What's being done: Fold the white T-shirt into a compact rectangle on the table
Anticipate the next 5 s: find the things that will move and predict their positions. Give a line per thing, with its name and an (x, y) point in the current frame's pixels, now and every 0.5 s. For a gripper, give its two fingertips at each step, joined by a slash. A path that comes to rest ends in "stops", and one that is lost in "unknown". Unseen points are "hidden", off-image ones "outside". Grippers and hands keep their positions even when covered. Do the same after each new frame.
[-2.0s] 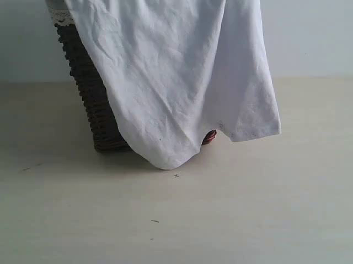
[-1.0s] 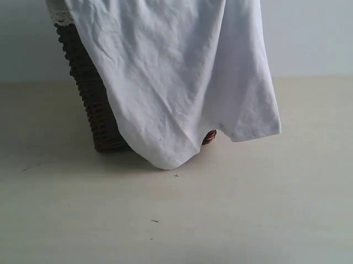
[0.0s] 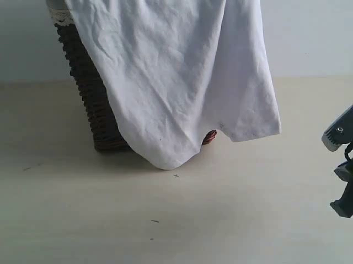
white T-shirt with red lettering: (180, 67) (180, 67) (180, 67) (180, 67) (180, 68) (194, 63) (210, 44) (182, 19) (173, 7) (323, 21) (251, 66)
robot's right gripper: (337, 178)/(338, 177) (254, 171)/(256, 168) (269, 152)/(291, 127) (266, 87)/(292, 70) (250, 87)/(262, 78) (262, 12)/(262, 11) outside outside stops

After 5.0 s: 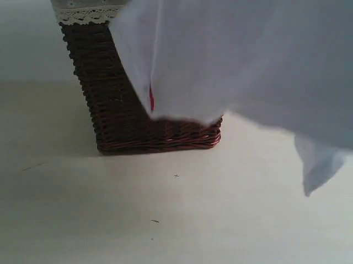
white T-shirt with red lettering: (251, 66) (268, 154) (244, 182) (246, 197) (257, 202) (259, 204) (259, 204) (259, 205) (258, 207) (256, 219) (265, 235)
robot's right gripper: outside outside (244, 94)/(244, 93) (308, 171)/(308, 170) outside outside (299, 134)/(309, 111) (214, 201)/(213, 166) (198, 239)/(200, 208) outside outside

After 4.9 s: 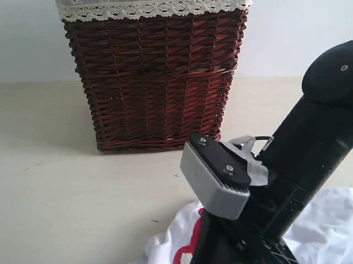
white T-shirt with red lettering: (265, 235) (265, 234) (268, 232) (270, 231) (273, 226) (265, 232) (268, 232) stops
robot's right gripper: outside (270, 198)/(268, 166) (296, 241)/(293, 228) (313, 205)/(313, 204) outside outside outside (348, 174)/(341, 135) outside (328, 237)/(321, 211) outside

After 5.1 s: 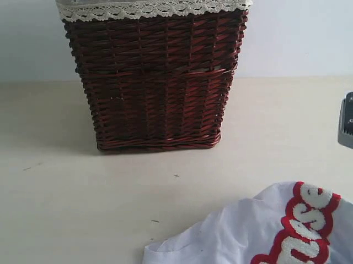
white T-shirt with red lettering: (270, 232) (270, 232) (270, 230) (280, 212) (283, 206) (283, 207) (283, 205) (284, 203) (285, 194) (287, 195) (279, 199)
robot's right gripper: outside outside outside (340, 124)/(341, 124) (329, 126)/(349, 111) outside outside outside outside (345, 133)/outside (321, 211)/(321, 210)

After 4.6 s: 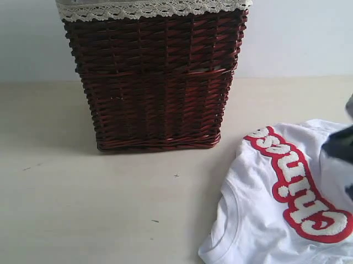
white T-shirt with red lettering: (287, 195) (276, 200) (265, 203) (251, 203) (237, 203) (218, 202) (218, 202) (217, 201) (212, 197) stops
robot's right gripper: (328, 142)/(337, 133) (316, 229)/(316, 228) (229, 234)/(229, 234) (297, 189)/(297, 189) (247, 203)/(247, 203) (211, 190)/(211, 190) (310, 244)/(310, 244) (275, 201)/(275, 201) (260, 141)/(260, 141) (251, 145)/(251, 145) (299, 195)/(298, 180)

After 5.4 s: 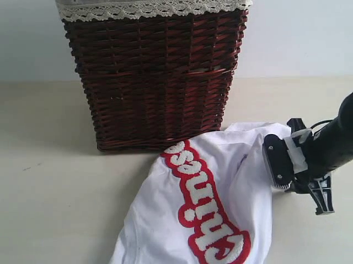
white T-shirt with red lettering: (212, 195) (212, 195) (215, 208) (251, 219) (259, 213) (266, 215) (271, 215) (271, 215) (271, 215) (248, 209) (229, 209)
robot's right gripper: (286, 193)/(278, 167) (275, 181)/(275, 178) (296, 215)/(295, 214) outside outside outside outside outside (262, 193)/(263, 193) (195, 196)/(195, 195) (271, 188)/(271, 188)

